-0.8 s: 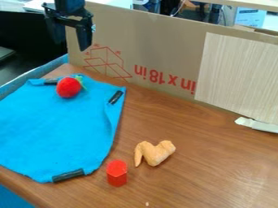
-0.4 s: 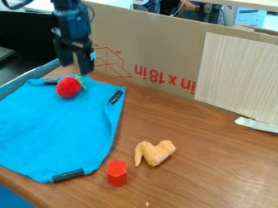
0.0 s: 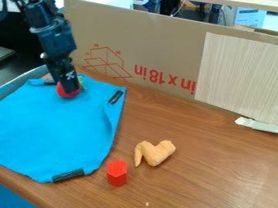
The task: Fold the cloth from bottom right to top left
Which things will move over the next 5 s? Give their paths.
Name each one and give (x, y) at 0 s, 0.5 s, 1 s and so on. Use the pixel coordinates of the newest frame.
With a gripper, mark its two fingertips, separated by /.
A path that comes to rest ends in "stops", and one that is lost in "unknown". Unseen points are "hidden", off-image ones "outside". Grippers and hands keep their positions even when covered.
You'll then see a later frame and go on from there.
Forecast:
blue cloth: (56, 125) (56, 125) (56, 125) (56, 125) (56, 126) (56, 126) (56, 126) (58, 115) (58, 108) (60, 99) (61, 93)
black robot gripper: (60, 84)/(72, 92) (53, 129)/(60, 139) (45, 155)/(48, 166) (49, 162)/(52, 174) (54, 169)/(56, 181) (58, 177)/(60, 188) (58, 178)/(60, 187) (51, 127)/(54, 131) (52, 89)/(55, 91) (62, 75)/(65, 77) (65, 64)/(67, 66)

